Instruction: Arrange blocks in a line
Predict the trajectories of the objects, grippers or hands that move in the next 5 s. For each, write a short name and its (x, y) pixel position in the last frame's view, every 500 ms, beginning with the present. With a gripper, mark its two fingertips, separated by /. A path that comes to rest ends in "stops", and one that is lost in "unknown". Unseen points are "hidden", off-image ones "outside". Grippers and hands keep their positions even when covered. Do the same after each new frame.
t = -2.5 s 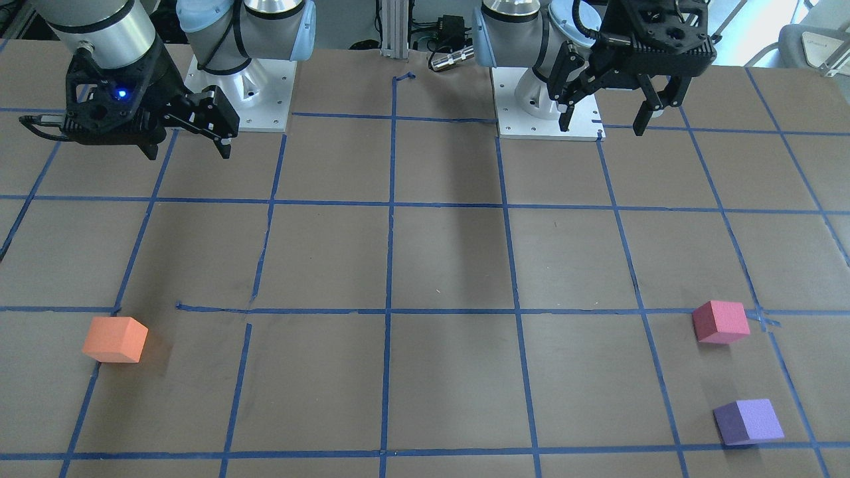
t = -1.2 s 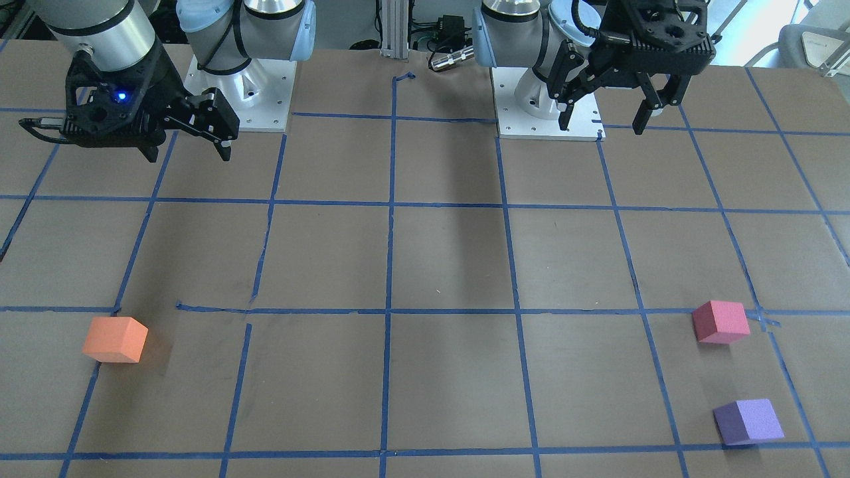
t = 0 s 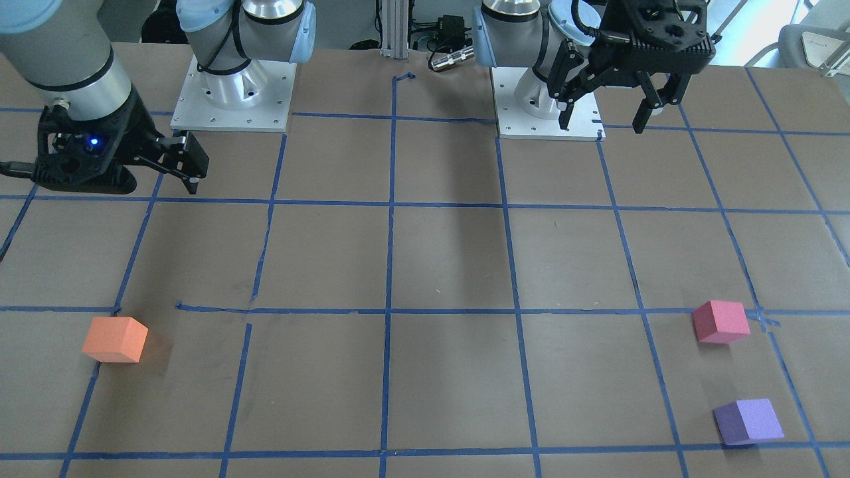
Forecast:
orange block: (116, 339) (116, 339) (116, 339) (116, 339) (116, 339) (116, 339) (116, 339) (116, 339) (116, 339) (118, 335) (152, 326)
robot's right gripper: (191, 188)/(122, 184) (132, 254)/(65, 249) (104, 307)/(39, 307) (112, 347)/(54, 347) (123, 351)/(67, 351) (122, 350)/(65, 351) (115, 348)/(57, 349) (128, 341)/(72, 343) (139, 343)/(86, 346) (135, 343)/(101, 344) (158, 335)/(124, 333)

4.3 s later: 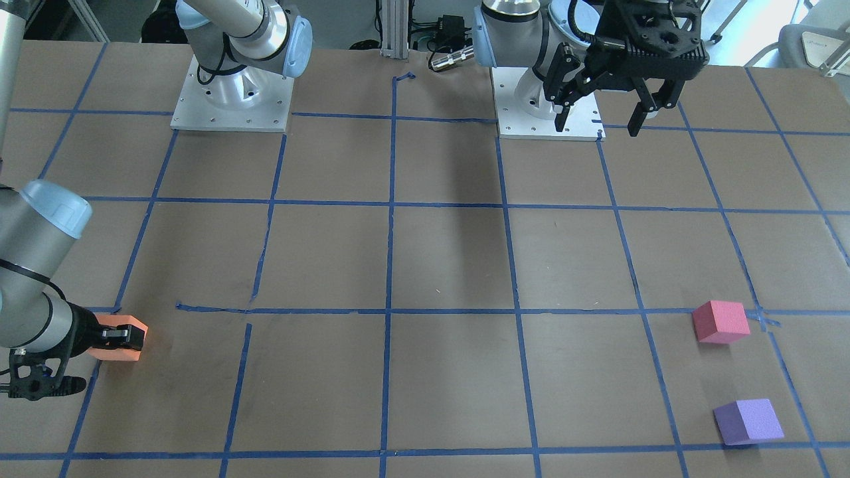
orange block: (116, 339) (122, 330) (195, 323) (271, 330) (333, 338) (376, 347) (420, 355) stops
robot's right gripper: (140, 344)/(94, 346) (138, 339)/(104, 339) (212, 332)/(177, 328) (308, 337)/(272, 333) (376, 350)/(340, 349) (423, 357)/(389, 357) (434, 362)/(402, 363) (445, 359)/(398, 361) (435, 356)/(381, 356) (332, 329)/(267, 326) (251, 258)/(183, 258)

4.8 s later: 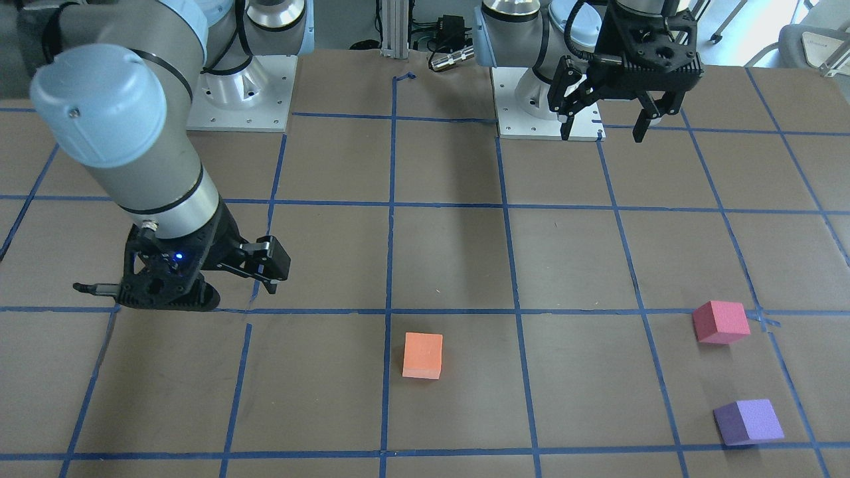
orange block: (422, 356) (422, 356) (422, 356) (422, 356) (422, 356) (422, 356) (422, 356) (422, 356) (427, 359) (436, 365) (454, 370)
robot's left gripper: (632, 140)/(566, 138) (633, 144)/(567, 143) (631, 146)/(566, 144) (631, 146)/(565, 144) (628, 150)/(561, 145) (569, 183)/(504, 173) (483, 265)/(423, 256) (456, 319)/(402, 312) (446, 341)/(395, 335) (432, 355)/(397, 352) (463, 367)/(431, 367)
robot's right gripper: (272, 286)/(205, 284) (232, 223)/(162, 222) (231, 179)/(161, 177) (251, 168)/(182, 170) (246, 169)/(178, 171) (248, 171)/(181, 172) (250, 172)/(186, 173) (245, 174)/(179, 174) (245, 175)/(179, 175) stops

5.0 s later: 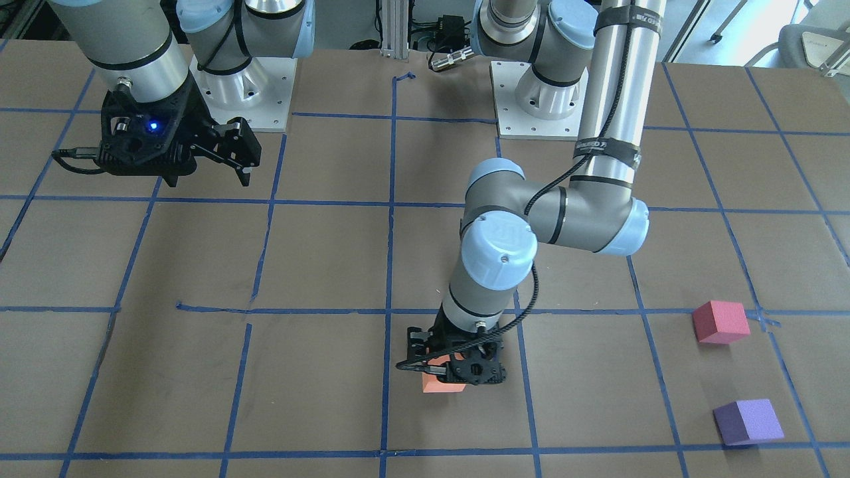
orange block: (444, 370) (566, 361) (688, 351) (725, 349) (740, 349) (742, 352) (734, 357) stops
robot's left gripper: (455, 366)/(423, 365) (567, 365)/(534, 365) (698, 347)/(665, 345) (759, 353)/(726, 347) (756, 350)/(726, 344) (747, 350)/(719, 345) (737, 359)/(710, 355) (753, 361)/(709, 355) (781, 364)/(727, 355) (708, 333)/(643, 322) (622, 256)/(558, 242)

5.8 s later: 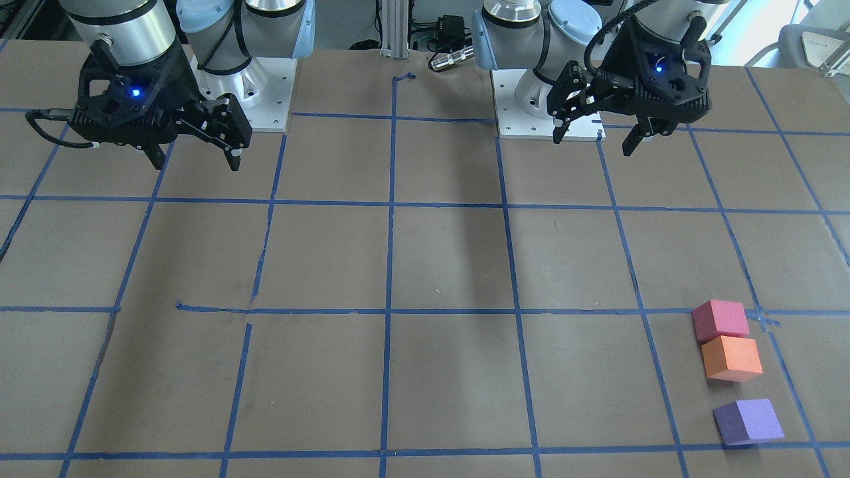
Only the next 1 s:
robot's left gripper: (627, 147)/(563, 137) (647, 136)/(580, 130) (644, 131)/(577, 125)

